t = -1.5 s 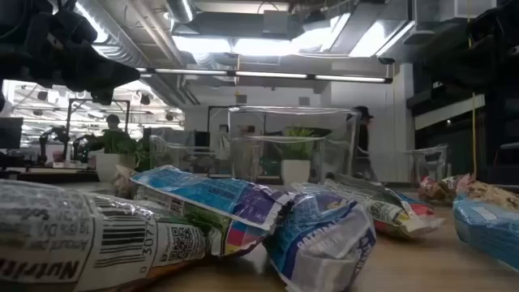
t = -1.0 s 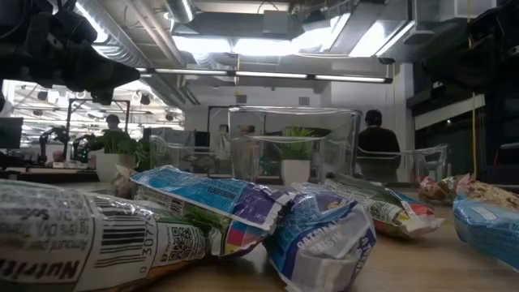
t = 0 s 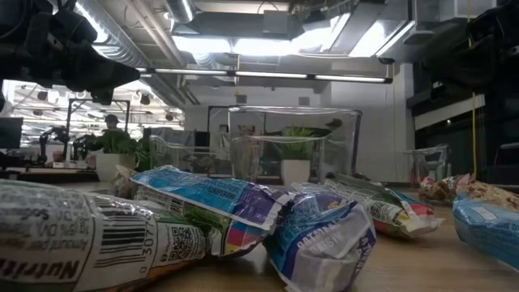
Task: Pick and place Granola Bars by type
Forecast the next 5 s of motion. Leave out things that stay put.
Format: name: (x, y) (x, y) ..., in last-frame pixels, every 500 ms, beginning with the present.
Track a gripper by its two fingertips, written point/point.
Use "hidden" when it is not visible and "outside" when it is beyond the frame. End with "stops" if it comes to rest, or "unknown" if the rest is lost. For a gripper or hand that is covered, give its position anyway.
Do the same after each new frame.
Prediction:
robot's right gripper: (424, 64)/(422, 66) (424, 65)/(422, 66) (424, 65)/(422, 66) (424, 65)/(422, 66) (424, 65)/(422, 66) (424, 64)/(422, 66) (419, 67)/(417, 68) (409, 16)/(409, 17) outside/(388, 1) (377, 51)/(374, 56) (367, 115)/(354, 112)

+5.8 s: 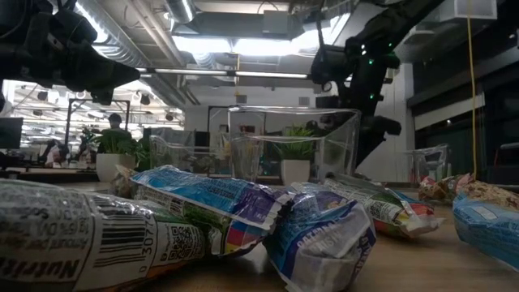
white and orange granola bar: (350, 179) (350, 179) (350, 179) (350, 178) (352, 161) (365, 135) (362, 71) (374, 79) (386, 87) (391, 119) (393, 152)
clear plastic bin: (294, 149) (294, 149) (300, 146) (317, 142) (304, 147) (299, 149) stops
robot's right gripper: (350, 170)/(334, 164) (344, 188)/(329, 179) (348, 190)/(336, 183) (350, 189)/(345, 186) (334, 165)/(331, 164) (343, 135)/(341, 135) (346, 61)/(346, 62) (367, 25)/(368, 26) (374, 78)/(375, 78) (373, 120)/(373, 120) (374, 145)/(374, 146)

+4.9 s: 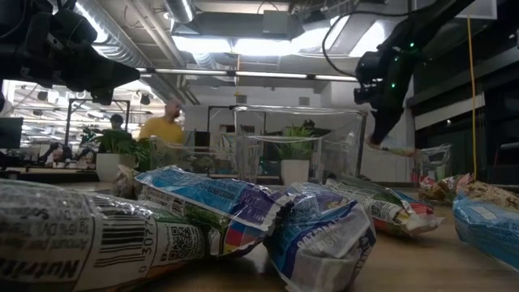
white and orange granola bar: (394, 149) (390, 163) (385, 178) (384, 183) stops
blue and red granola bar: (446, 189) (446, 189) (446, 189) (446, 189) (446, 189) (446, 189) (446, 189) (446, 189) (446, 189) (443, 189) (427, 176)
robot's right gripper: (375, 143)/(376, 144) (370, 140)/(371, 140) (375, 94)/(373, 96) (414, 33)/(404, 40) (410, 59)/(399, 63) (414, 77)/(389, 87) (444, 111)/(409, 121) (448, 166)/(413, 167) (446, 189)/(409, 186) (443, 196)/(415, 194) (418, 178)/(409, 178)

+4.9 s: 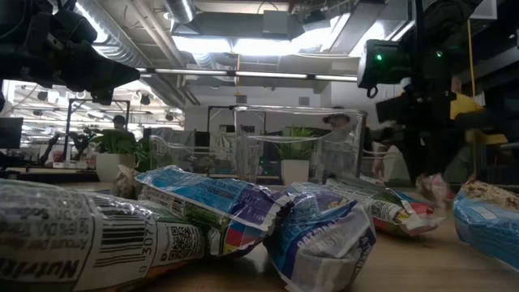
blue and red granola bar: (435, 189) (397, 123) (397, 86) (385, 40) (387, 80) (377, 101) (376, 118) (385, 149) (387, 162) (386, 170) (385, 177)
robot's right gripper: (427, 188)/(415, 187) (393, 131)/(389, 132) (401, 86)/(399, 86) (395, 44)/(395, 44) (397, 79)/(398, 79) (389, 103)/(390, 103) (385, 117)/(387, 117) (395, 150)/(397, 150) (395, 154)/(397, 154) (374, 125)/(377, 126) (372, 50)/(372, 55)

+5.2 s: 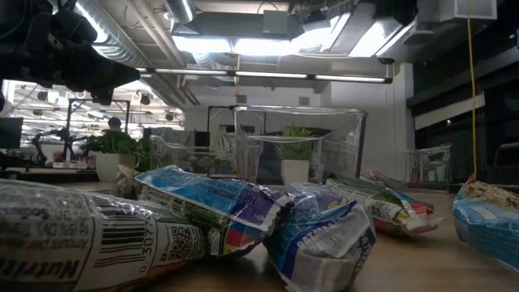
robot's right gripper: (376, 5)/(372, 16) outside outside outside outside outside outside/(471, 142) outside/(513, 222) outside outside outside

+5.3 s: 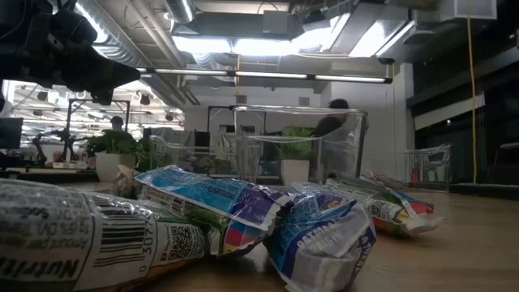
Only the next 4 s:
blue and red granola bar: hidden hidden hidden (401, 39) (411, 84) (397, 118) (404, 144) (404, 157) (397, 172)
robot's right gripper: outside outside (328, 24)/(328, 25) (375, 32)/(376, 32) (386, 79)/(387, 79) (380, 112)/(380, 112) (381, 136)/(381, 136) (383, 151)/(383, 151) (380, 152)/(381, 152)

